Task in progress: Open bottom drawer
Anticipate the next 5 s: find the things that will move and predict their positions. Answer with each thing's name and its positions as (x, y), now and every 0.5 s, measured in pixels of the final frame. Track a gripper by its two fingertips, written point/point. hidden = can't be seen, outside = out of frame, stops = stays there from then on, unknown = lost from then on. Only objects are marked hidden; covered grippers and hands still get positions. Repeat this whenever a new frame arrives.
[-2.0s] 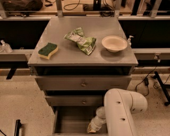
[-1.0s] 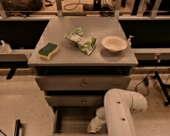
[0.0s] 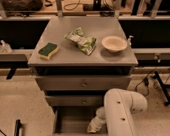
white gripper with yellow fingers: (87, 131)/(88, 133) (87, 131)/(88, 133) (87, 131)/(88, 133) (87, 131)/(88, 132) (88, 126)/(88, 132) (88, 129)/(88, 132) (90, 130)/(90, 131) (92, 128)/(92, 129) (92, 124)/(92, 125) (90, 123)/(90, 124) (87, 128)/(87, 129)

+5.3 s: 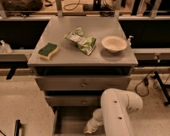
white gripper with yellow fingers: (84, 132)/(84, 133) (84, 134)/(84, 135) (84, 134)/(85, 135) (84, 134)/(85, 135) (84, 134)/(85, 135) (84, 134)/(85, 135) (84, 134)/(85, 135) (84, 130)/(85, 135) (85, 128)/(85, 135) (85, 132)/(86, 135) (86, 131)/(86, 133)

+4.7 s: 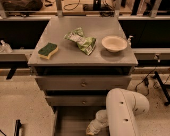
white gripper with yellow fingers: (86, 132)/(86, 134) (86, 131)/(87, 132) (86, 130)/(86, 131) (86, 130)/(86, 131) (84, 131)/(85, 132) (83, 133)/(84, 134) (82, 135)/(82, 135) (82, 135)/(82, 135) (82, 135)/(82, 135) (83, 132)/(83, 135) (83, 129)/(83, 135)

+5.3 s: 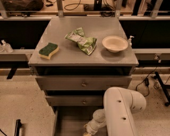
white gripper with yellow fingers: (84, 127)/(83, 135) (84, 130)/(84, 135) (85, 134)/(85, 135) (87, 132)/(87, 133) (88, 130)/(88, 131) (88, 130)/(88, 131) (86, 131)/(86, 132) (84, 135)/(84, 135) stops

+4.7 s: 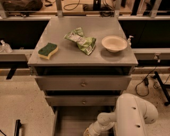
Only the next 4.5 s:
white gripper with yellow fingers: (83, 135)/(84, 135) (83, 135)/(84, 135) (83, 133)/(84, 135) (84, 127)/(84, 135) (85, 123)/(85, 135) (85, 122)/(85, 135) (85, 123)/(85, 135) (85, 124)/(85, 135) stops

